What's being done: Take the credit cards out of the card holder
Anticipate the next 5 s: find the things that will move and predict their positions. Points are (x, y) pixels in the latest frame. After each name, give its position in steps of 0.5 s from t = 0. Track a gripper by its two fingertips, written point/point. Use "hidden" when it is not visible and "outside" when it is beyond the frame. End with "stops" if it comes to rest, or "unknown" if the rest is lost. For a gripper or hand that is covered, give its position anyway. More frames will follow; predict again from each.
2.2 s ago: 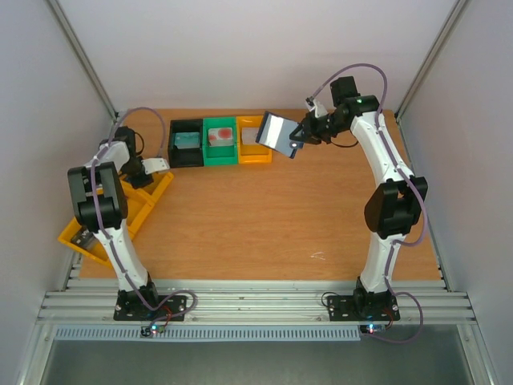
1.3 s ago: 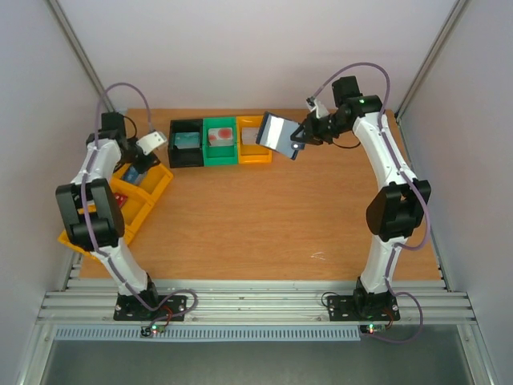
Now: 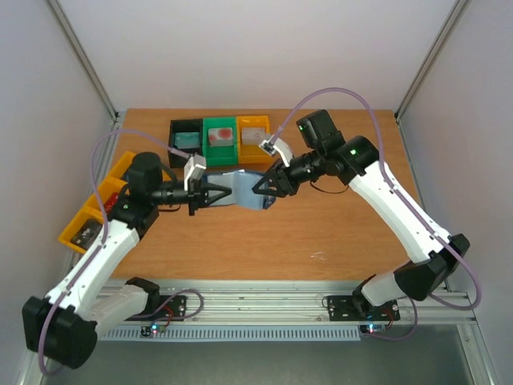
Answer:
dark blue card holder with clear sleeves: (238, 189) (230, 189) (228, 188) (229, 188) (230, 186) (229, 185) (230, 185) (252, 173) (237, 185) (224, 189) (222, 188)
blue credit card: hidden hidden (244, 184) (242, 185) (242, 184) (240, 183) (246, 184) hidden hidden hidden (231, 189)
robot's left gripper: (230, 189)/(230, 189) (222, 190)/(223, 191) (226, 193)/(226, 194) (226, 189)/(228, 202) (226, 186)/(231, 209) (227, 196)/(227, 196) (227, 196)/(227, 197) (185, 165)/(200, 171) (228, 196)/(231, 204) (222, 196)/(225, 201) (223, 191)/(226, 197)
robot's right gripper: (255, 192)/(257, 182) (249, 191)/(256, 178) (236, 196)/(241, 183) (236, 194)/(237, 191) (235, 197)/(237, 193) (243, 202)/(248, 188) (248, 192)/(249, 190) (267, 181)/(269, 179) (248, 190)/(251, 189) (235, 200)/(237, 198) (235, 197)/(236, 195)

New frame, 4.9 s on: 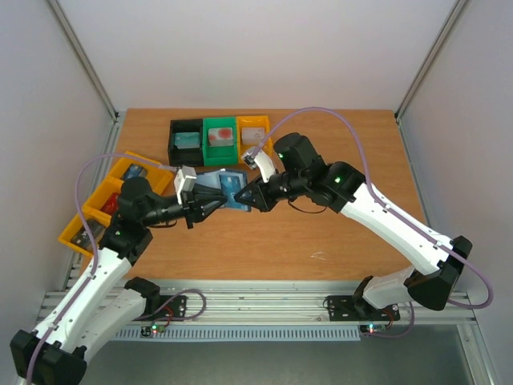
dark blue card holder with clear sleeves: (222, 189) (218, 181) (218, 179) (219, 179) (220, 179) (221, 180) (221, 184) (220, 189) (230, 189) (232, 190) (224, 191)
blue credit card: (232, 190) (230, 182) (232, 181) (232, 182) (231, 183) (231, 184) (231, 188) (231, 192) (242, 192) (242, 193) (233, 194)
robot's left gripper: (224, 193)/(226, 199) (222, 186)/(222, 186) (222, 184)/(224, 190) (221, 177)/(224, 186) (218, 176)/(218, 177) (218, 187)/(218, 187) (218, 192)/(218, 192) (219, 192)/(219, 192) (219, 198)/(219, 198) (220, 193)/(220, 193) (221, 187)/(222, 195)
robot's right gripper: (235, 199)/(237, 196) (233, 190)/(235, 188) (235, 189)/(237, 187) (232, 185)/(233, 182) (230, 183)/(231, 179) (237, 191)/(238, 185) (241, 195)/(241, 192) (240, 194)/(240, 191) (247, 198)/(247, 196) (252, 197)/(252, 194) (244, 199)/(244, 196)

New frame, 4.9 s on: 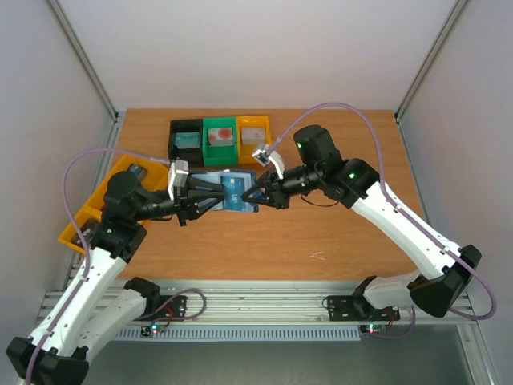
dark blue card holder with clear sleeves: (224, 191) (224, 196) (222, 197) (222, 198) (226, 198) (237, 194) (260, 181) (261, 180) (247, 161) (247, 155) (249, 155)
blue credit card: (233, 193) (232, 199) (231, 200) (230, 201) (230, 202) (227, 198) (217, 185) (199, 177) hidden (133, 167) (134, 171)
robot's left gripper: (221, 188)/(223, 195) (221, 191)/(223, 197) (220, 194)/(220, 194) (218, 197)/(218, 197) (217, 197)/(217, 197) (215, 195)/(215, 195) (208, 187)/(208, 187) (191, 176)/(191, 176) (157, 162)/(157, 162) (137, 154)/(137, 154) (133, 161)/(133, 161)
robot's right gripper: (243, 198)/(243, 195) (242, 203)/(243, 201) (241, 202)/(241, 196) (242, 204)/(242, 197) (248, 200)/(248, 198) (263, 196)/(263, 194) (275, 187)/(276, 185) (283, 184)/(283, 182) (269, 163)/(269, 162) (270, 155)/(270, 154) (272, 156)/(272, 155)

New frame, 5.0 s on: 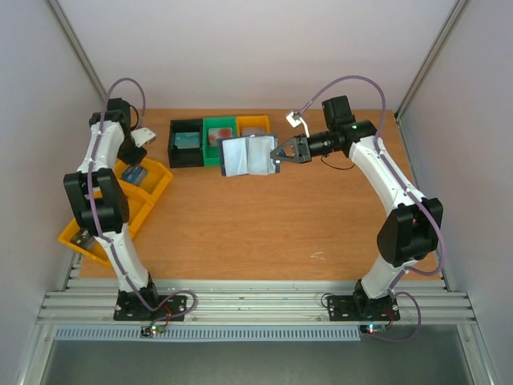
dark blue card holder with clear sleeves: (249, 155) (249, 156) (249, 156) (249, 156) (249, 155) (250, 158) (251, 158) (255, 158) (258, 164) stops
robot's left gripper: (133, 162)/(133, 162) (132, 166)/(132, 166) (132, 167)/(132, 167) (123, 160)/(130, 166) (130, 152)/(138, 158) (145, 176)/(147, 178) (139, 175)/(141, 178) (131, 165)/(135, 170) (124, 154)/(136, 163) (129, 166)/(139, 173) (137, 170)/(137, 170)
robot's right gripper: (272, 156)/(272, 155) (271, 156)/(271, 155) (271, 156)/(271, 155) (271, 156)/(271, 155) (271, 156)/(271, 155) (273, 159)/(273, 158) (274, 159)/(274, 158) (280, 159)/(280, 158) (282, 166)/(282, 165) stops

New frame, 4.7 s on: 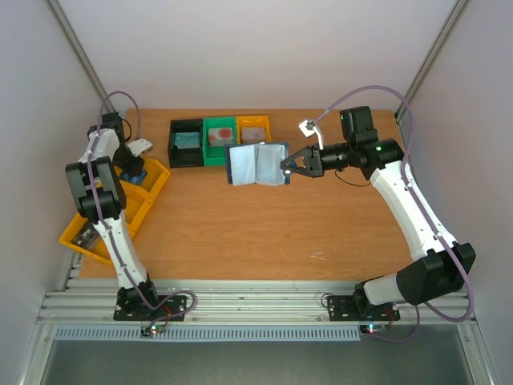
blue credit card: (134, 176) (131, 174) (127, 172) (125, 171) (125, 171) (124, 171) (124, 170) (125, 170) (129, 173) (141, 181) (157, 192)
yellow three-compartment tray: (115, 208) (115, 207) (115, 207) (114, 207) (114, 206) (113, 206) (113, 205) (113, 205) (113, 206) (118, 211) (126, 220)
robot's left gripper: (131, 168)/(139, 174) (136, 171)/(136, 171) (132, 166)/(132, 166) (124, 164)/(124, 164) (118, 163)/(125, 167) (121, 162)/(121, 162) (126, 162)/(126, 162) (120, 151)/(120, 151) (147, 171)/(147, 171) (161, 190)/(161, 190) (182, 206)/(182, 206)

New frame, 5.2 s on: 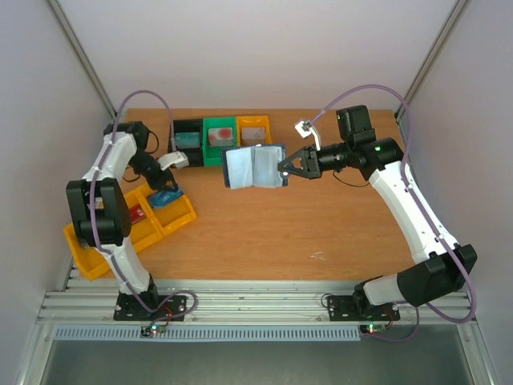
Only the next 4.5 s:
dark blue card holder with clear sleeves: (254, 166) (255, 167) (256, 168) (255, 168) (254, 168) (249, 174) (236, 191) (222, 208) (215, 209) (210, 208)
robot's left gripper: (177, 190)/(177, 190) (167, 186)/(167, 186) (167, 184)/(168, 185) (167, 180)/(170, 184) (165, 176)/(167, 181) (171, 159)/(175, 167) (185, 162)/(196, 189) (191, 188)/(203, 209) (198, 202)/(203, 228) (203, 210)/(203, 210)
robot's right gripper: (278, 168)/(278, 167) (278, 169)/(279, 168) (279, 170)/(279, 169) (278, 170)/(279, 169) (278, 170)/(278, 169) (278, 170)/(279, 169) (276, 175)/(277, 174) (248, 206)/(248, 204) (239, 202)/(240, 200) (231, 208)/(232, 204)

